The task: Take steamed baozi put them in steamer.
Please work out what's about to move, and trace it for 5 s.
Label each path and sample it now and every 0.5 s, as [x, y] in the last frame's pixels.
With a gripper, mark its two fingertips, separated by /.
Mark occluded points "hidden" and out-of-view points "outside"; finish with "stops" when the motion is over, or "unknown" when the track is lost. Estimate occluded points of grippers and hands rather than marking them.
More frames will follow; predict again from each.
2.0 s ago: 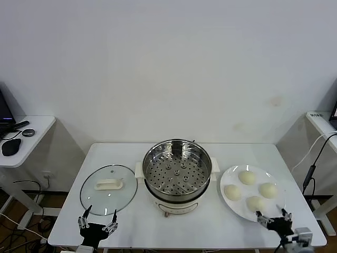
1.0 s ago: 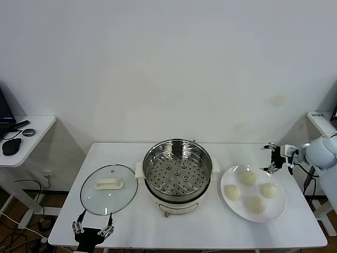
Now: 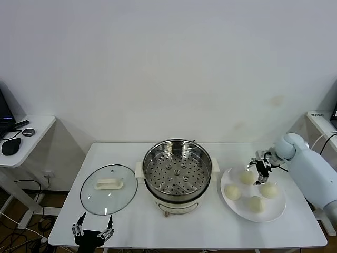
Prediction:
white baozi: [247, 178] [247, 178] [247, 178] [245, 169] [214, 137] [196, 143] [178, 150] [174, 155] stops
robot's left gripper: [86, 212]/[111, 215] [86, 212]/[111, 215] [87, 211]/[111, 214] [88, 210]/[112, 213] [84, 208]/[109, 210] [82, 209]/[107, 210] [82, 209]/[107, 210] [83, 209]/[108, 210] [84, 209]/[109, 210] [84, 207]/[109, 208] [82, 205]/[107, 206]
robot's right gripper: [248, 168]/[252, 184] [246, 170]/[250, 186] [246, 173]/[249, 183] [242, 163]/[244, 170] [205, 131]/[209, 138] [177, 141]/[185, 145] [171, 151]/[179, 154] [170, 156]/[178, 158] [167, 149]/[184, 155] [186, 129]/[202, 142] [234, 144]/[243, 162]

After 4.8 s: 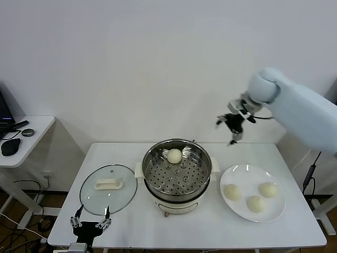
white baozi: [232, 192] [232, 192] [232, 192] [232, 192] [232, 192] [233, 191] [237, 173] [212, 152] [183, 157] [162, 167] [156, 173]
robot's left gripper: [83, 205]/[108, 206] [81, 208]/[106, 209] [83, 209]/[107, 210] [84, 210]/[108, 211] [84, 211]/[108, 212] [86, 210]/[110, 211] [88, 205]/[112, 206] [88, 202]/[113, 204] [87, 200]/[112, 202] [86, 198]/[112, 199] [87, 197]/[112, 198]
robot's right gripper: [220, 131]/[230, 148] [240, 164]/[246, 182] [235, 181]/[240, 199] [231, 184]/[234, 201] [230, 184]/[233, 201] [233, 186]/[235, 196] [239, 171]/[240, 177] [213, 147]/[214, 153] [177, 156]/[179, 162] [158, 166]/[159, 172] [154, 168]/[156, 178]

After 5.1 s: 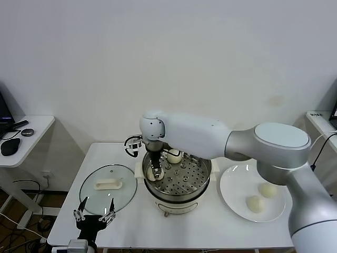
white baozi: [256, 204] [256, 204] [256, 204] [256, 204] [256, 204] [256, 204] [256, 204] [256, 204] [256, 203] [254, 195] [240, 179]
robot's left gripper: [87, 197]/[112, 198] [88, 197]/[113, 198] [88, 198]/[113, 199] [88, 201]/[113, 203] [86, 208]/[110, 209] [87, 210]/[110, 210] [87, 212]/[111, 212] [88, 212]/[111, 212] [88, 212]/[112, 212] [89, 211]/[113, 211] [89, 206]/[113, 207]
robot's right gripper: [154, 168]/[156, 180] [156, 163]/[160, 180] [175, 147]/[179, 166] [229, 148]/[230, 167] [254, 173]/[255, 192] [260, 189]/[264, 207] [257, 194]/[262, 212] [254, 195]/[260, 214] [254, 198]/[259, 213] [255, 196]/[257, 204] [238, 163]/[240, 171]

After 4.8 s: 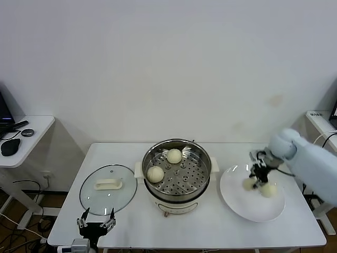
white baozi: [251, 184] [224, 171] [197, 159] [183, 164] [178, 180] [175, 187] stops
robot's left gripper: [89, 207]/[113, 208] [86, 206]/[110, 206] [87, 204]/[111, 204] [86, 203]/[111, 203] [86, 203]/[110, 202] [85, 202]/[110, 201] [87, 202]/[112, 201] [90, 202]/[114, 203] [88, 205]/[113, 206] [86, 208]/[110, 209] [86, 210]/[110, 211]
robot's right gripper: [248, 180]/[251, 188] [216, 143]/[220, 151] [186, 146]/[195, 152] [175, 168]/[185, 169] [170, 187]/[180, 185] [167, 192]/[182, 189] [164, 180]/[186, 180] [196, 142]/[213, 158] [254, 139]/[262, 158] [274, 157]/[280, 176] [275, 168]/[281, 186]

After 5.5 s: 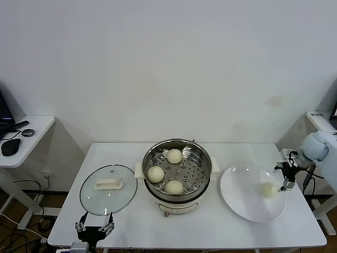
white baozi: [269, 190] [269, 190] [269, 190] [269, 190] [269, 189] [269, 187] [258, 167] [226, 145] [203, 151] [189, 161] [192, 165]
robot's left gripper: [87, 211]/[111, 212] [89, 213]/[112, 213] [89, 213]/[112, 213] [89, 213]/[112, 213] [90, 213]/[113, 213] [90, 212]/[113, 213] [90, 207]/[114, 208] [89, 201]/[113, 201] [89, 197]/[113, 197] stops
robot's right gripper: [273, 173]/[278, 191] [269, 178]/[273, 196] [268, 182]/[272, 199] [265, 181]/[269, 199] [266, 183]/[270, 197] [268, 182]/[270, 193] [256, 164]/[258, 174] [226, 141]/[228, 150] [194, 148]/[197, 157] [188, 158]/[190, 168] [192, 162]/[193, 172]

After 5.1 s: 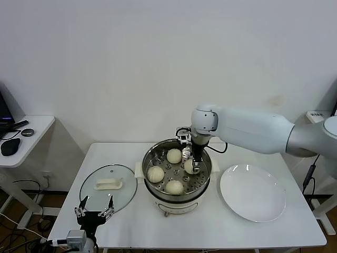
robot's left gripper: [87, 196]/[111, 196] [85, 198]/[110, 197] [85, 197]/[110, 196] [77, 188]/[103, 187] [71, 175]/[97, 178] [91, 174]/[101, 186] [99, 178]/[103, 189] [101, 173]/[104, 185] [102, 168]/[104, 180] [100, 162]/[104, 174] [99, 166]/[101, 171]
robot's right gripper: [192, 161]/[194, 173] [193, 154]/[195, 171] [198, 118]/[193, 136] [224, 98]/[209, 109] [262, 135]/[245, 135] [269, 164]/[251, 162] [268, 173]/[250, 170] [269, 177]/[251, 174] [269, 181]/[251, 177] [268, 183]/[250, 180] [266, 184]/[248, 181]

